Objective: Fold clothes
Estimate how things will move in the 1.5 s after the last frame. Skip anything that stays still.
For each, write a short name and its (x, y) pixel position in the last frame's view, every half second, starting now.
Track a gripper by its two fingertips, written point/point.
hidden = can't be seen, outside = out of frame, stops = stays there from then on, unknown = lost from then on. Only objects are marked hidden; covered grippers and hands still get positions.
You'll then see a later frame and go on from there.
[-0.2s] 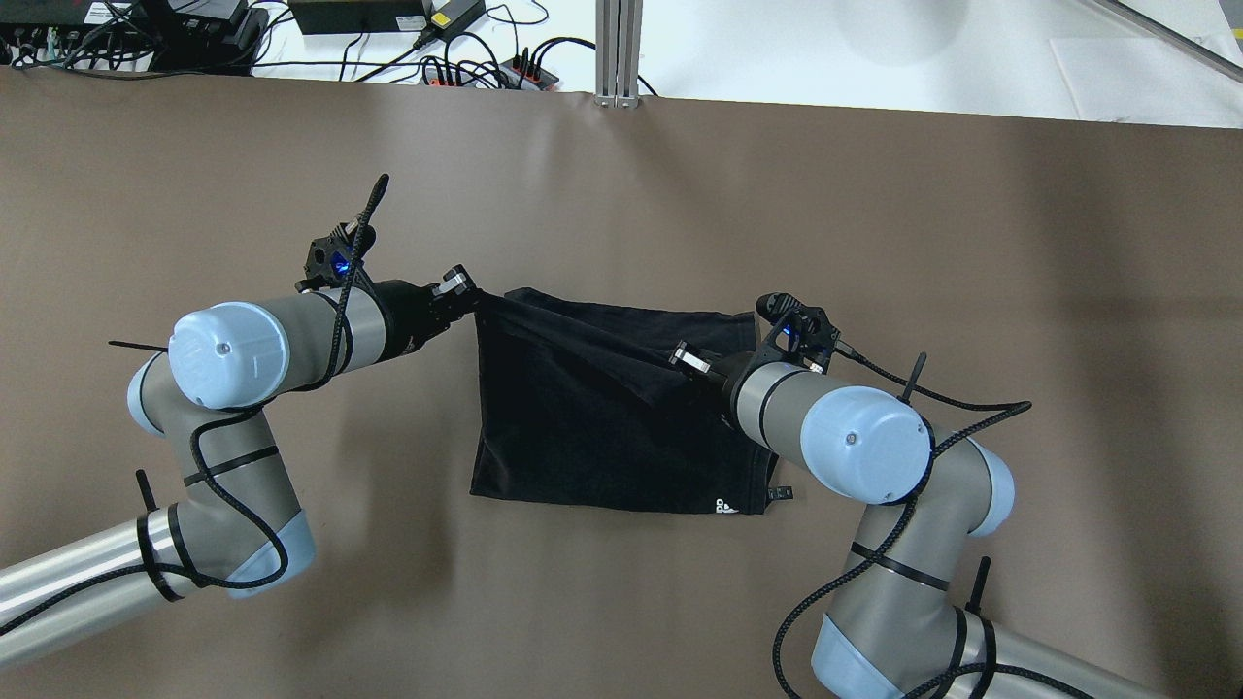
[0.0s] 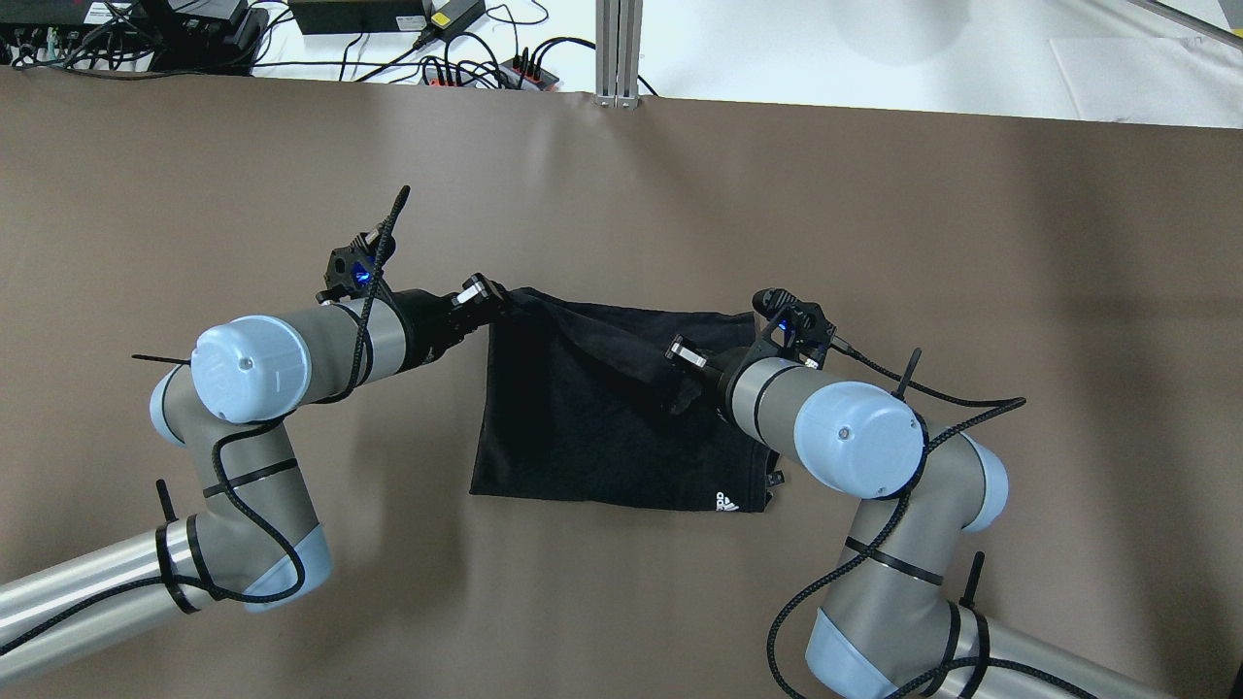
robot's left gripper: (499, 318)/(520, 299) (456, 283)/(501, 244) (342, 207)/(397, 175) (112, 119)/(191, 120)
robot's right gripper: (674, 340)/(704, 361) (641, 331)/(698, 368) (730, 306)/(797, 326) (1061, 254)/(1139, 224)

